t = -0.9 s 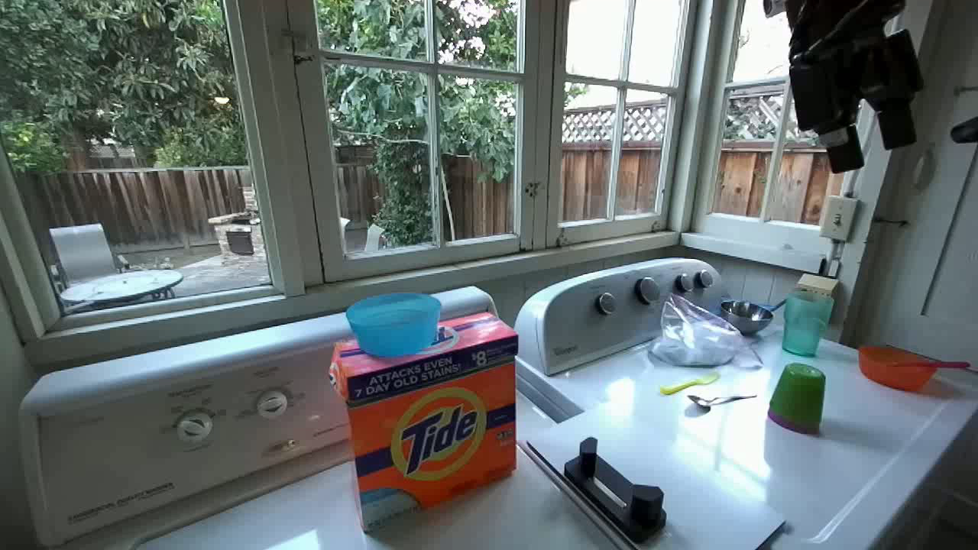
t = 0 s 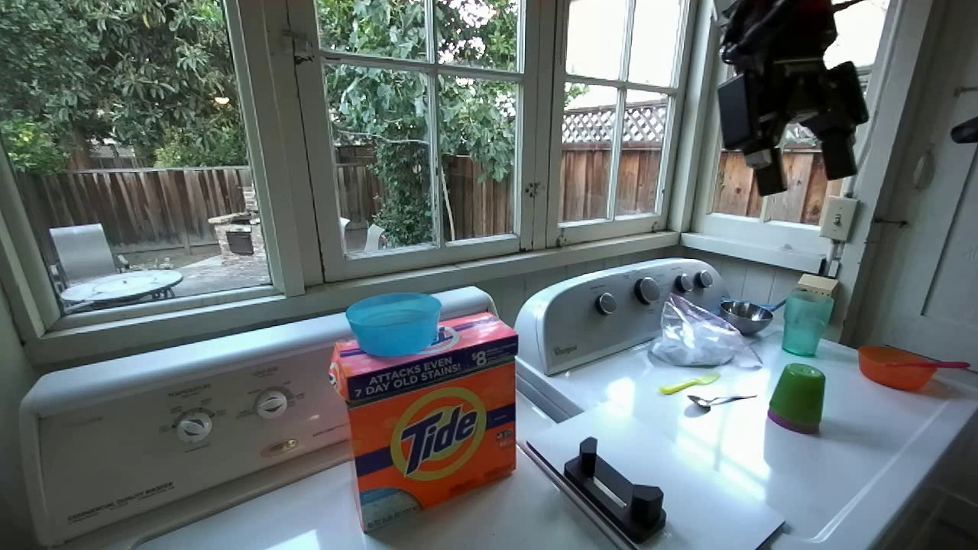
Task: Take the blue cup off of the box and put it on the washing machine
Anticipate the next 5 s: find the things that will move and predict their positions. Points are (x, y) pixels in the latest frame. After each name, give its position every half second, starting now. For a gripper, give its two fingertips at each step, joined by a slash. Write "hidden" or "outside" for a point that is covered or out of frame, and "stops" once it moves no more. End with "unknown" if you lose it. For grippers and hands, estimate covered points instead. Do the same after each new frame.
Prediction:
translucent blue cup: (394, 324) (394, 324) (394, 324) (394, 324) (394, 324) (394, 324) (387, 319) (384, 301) (411, 278) (440, 271) (442, 276)
gripper: (839, 180)/(776, 195) (661, 235)/(584, 231) (595, 256)/(523, 245) (581, 261)/(509, 248) (506, 306)/(438, 291) (460, 310)/(403, 294) (434, 310)/(414, 304) (425, 310)/(423, 310) (460, 261)/(458, 261) (477, 268)/(476, 268) (480, 269)/(479, 269)

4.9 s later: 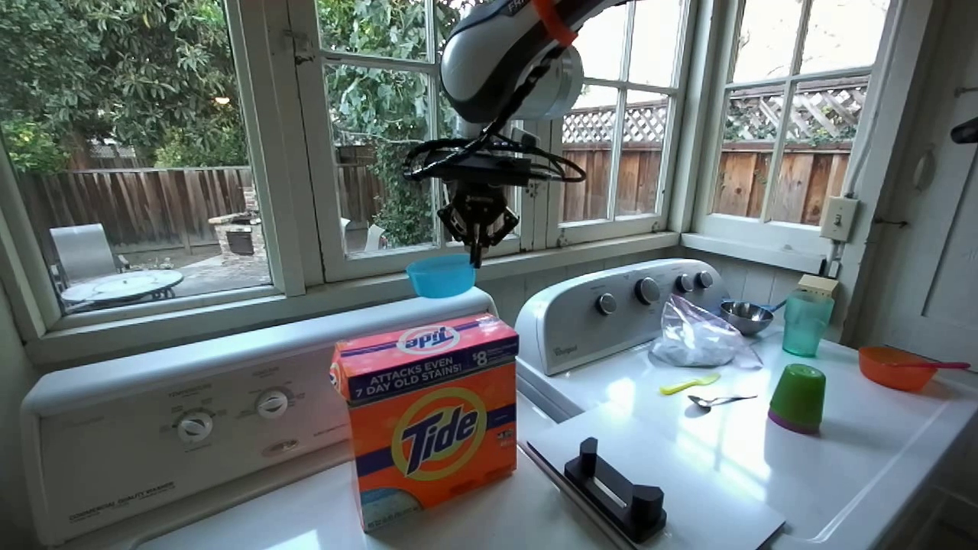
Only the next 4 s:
gripper: (477, 266)/(476, 266) (487, 285)/(486, 284) (472, 283)/(471, 283) (468, 281)/(467, 280) (468, 281)/(467, 281) (469, 282)/(467, 282) (480, 287)/(456, 279) (482, 257)/(445, 243) (505, 175)/(459, 159)

